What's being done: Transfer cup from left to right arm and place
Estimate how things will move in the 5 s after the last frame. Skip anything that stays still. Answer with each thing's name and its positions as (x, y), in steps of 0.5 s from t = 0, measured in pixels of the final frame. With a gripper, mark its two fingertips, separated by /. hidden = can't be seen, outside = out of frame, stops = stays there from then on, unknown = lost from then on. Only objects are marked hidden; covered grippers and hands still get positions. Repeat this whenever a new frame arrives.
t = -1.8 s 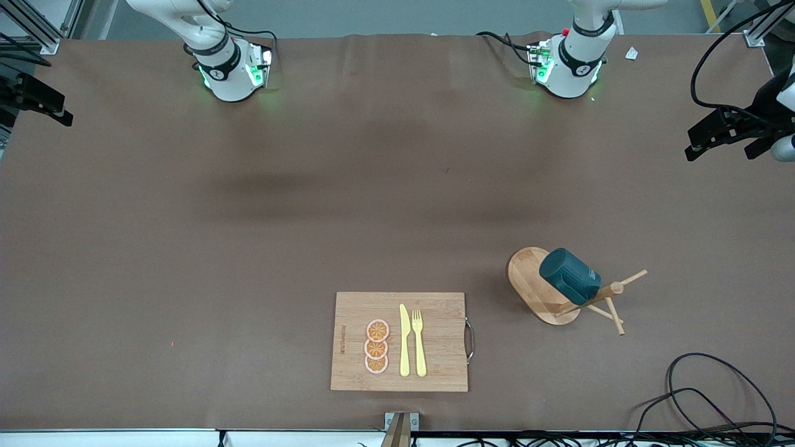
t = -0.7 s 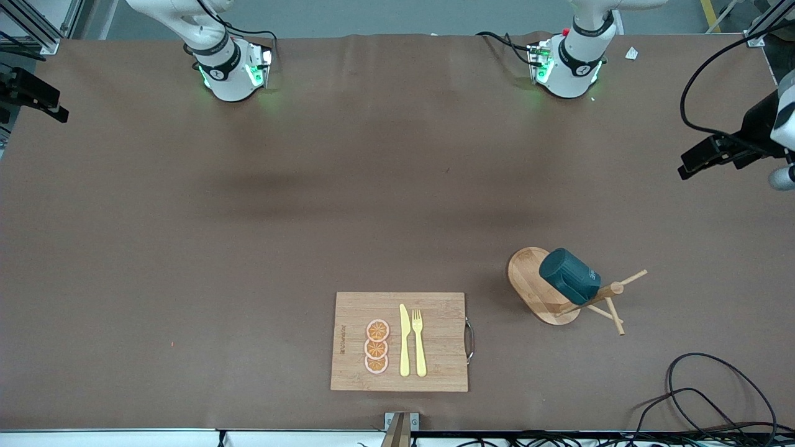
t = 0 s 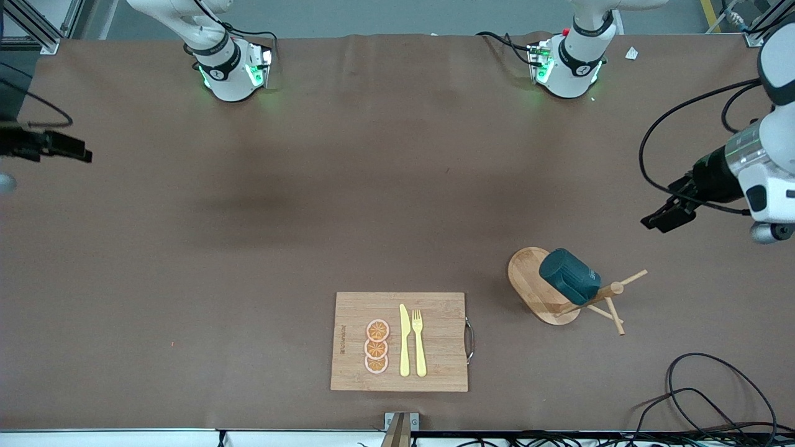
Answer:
dark teal mug: (570, 276) (570, 276) (570, 276) (570, 276) (570, 276) (568, 277) (567, 279) (565, 281) (543, 269) (512, 254) (465, 238)
robot's left gripper: (646, 224)/(671, 191) (611, 260)/(628, 225) (590, 275)/(607, 241) (583, 286)/(598, 253) (573, 294)/(587, 261) (565, 297)/(579, 265) (560, 298)/(574, 266) (560, 297)/(573, 269) (541, 290)/(553, 260) (507, 271)/(522, 241) (458, 247)/(481, 222)
robot's right gripper: (42, 157)/(89, 158) (58, 186)/(104, 189) (120, 186)/(162, 200) (112, 185)/(153, 201) (78, 186)/(122, 192) (57, 167)/(104, 169) (57, 162)/(105, 163) stops

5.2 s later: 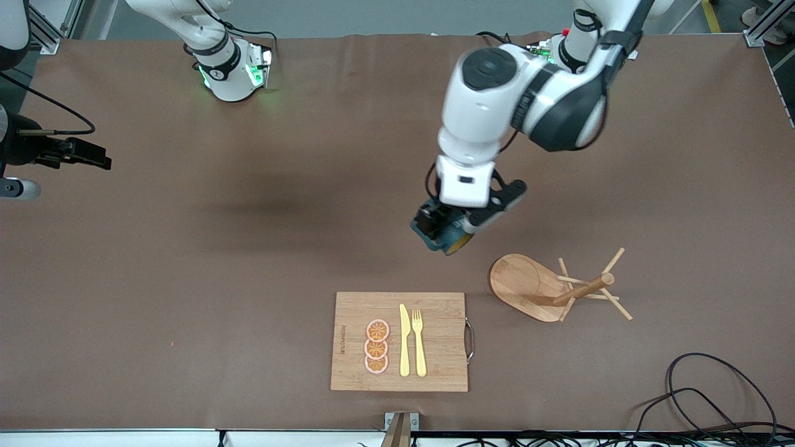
dark teal mug: (442, 231) (395, 226) (355, 218) (344, 216) (352, 219) (353, 218) stops
robot's left gripper: (433, 237)/(461, 216) (375, 225)/(410, 218) (339, 217)/(372, 217) (331, 217)/(362, 218) (345, 224)/(373, 224) (342, 219)/(370, 220) (344, 213)/(375, 212) (349, 205)/(380, 200) (349, 190)/(380, 181) (347, 176)/(380, 163) (376, 185)/(413, 173)
robot's right gripper: (61, 163)/(108, 164) (61, 163)/(108, 164) (61, 163)/(108, 164) (58, 164)/(105, 165) (47, 167)/(95, 170) (46, 168)/(94, 171) (51, 163)/(97, 175) (109, 169)/(146, 193) (177, 169)/(204, 202) (211, 178)/(233, 210) (251, 178)/(267, 212)

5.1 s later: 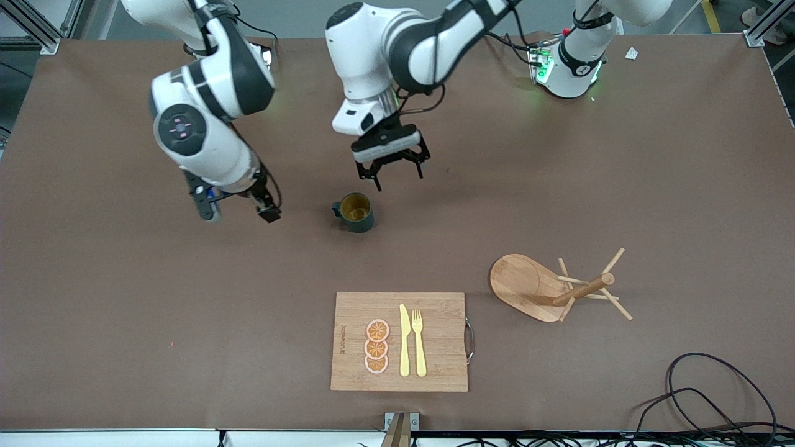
dark teal mug: (355, 212) (355, 212) (355, 212) (355, 212) (355, 212) (351, 214) (319, 220) (275, 232) (228, 229) (194, 226) (187, 225)
robot's left gripper: (381, 189)/(419, 177) (439, 216)/(483, 208) (520, 235)/(570, 233) (567, 231)/(618, 227) (637, 207)/(692, 206) (680, 173)/(736, 176) (691, 163)/(749, 167) (686, 164)/(744, 167) (687, 165)/(745, 168) (681, 170)/(737, 173) (692, 169)/(750, 172)
robot's right gripper: (263, 177)/(277, 211) (323, 176)/(328, 209) (350, 174)/(352, 206) (353, 179)/(355, 209) (356, 187)/(356, 204) (347, 198)/(348, 200) (308, 211)/(309, 212) (264, 222)/(266, 223) (207, 217)/(208, 218) (180, 213)/(181, 214) (181, 212)/(182, 213)

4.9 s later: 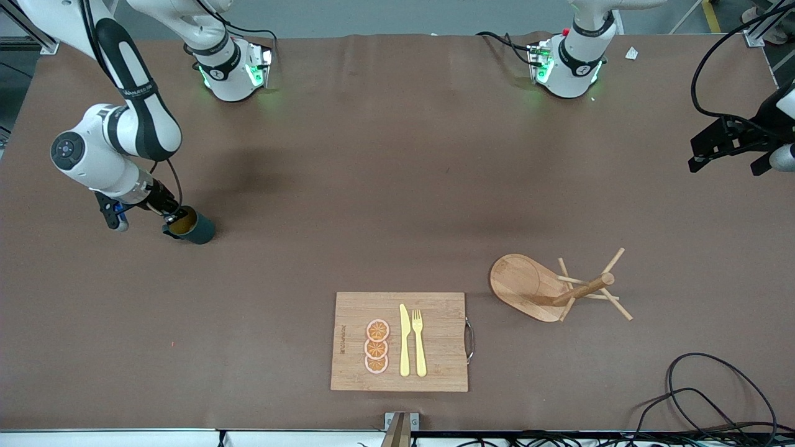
dark teal mug: (189, 225) (177, 225) (169, 225) stops
robot's left gripper: (693, 168)/(751, 171) (687, 169)/(745, 173) (666, 170)/(722, 175) (671, 172)/(726, 177) (672, 175)/(727, 179) (674, 179)/(729, 183) stops
robot's right gripper: (182, 212)/(182, 214) (171, 211)/(172, 213) (161, 209)/(162, 214) (149, 198)/(156, 222) (100, 187)/(123, 206) (45, 173)/(82, 181) (20, 153)/(68, 155) (5, 144)/(55, 147) (11, 163)/(62, 165) (13, 156)/(64, 159) (16, 138)/(67, 140)

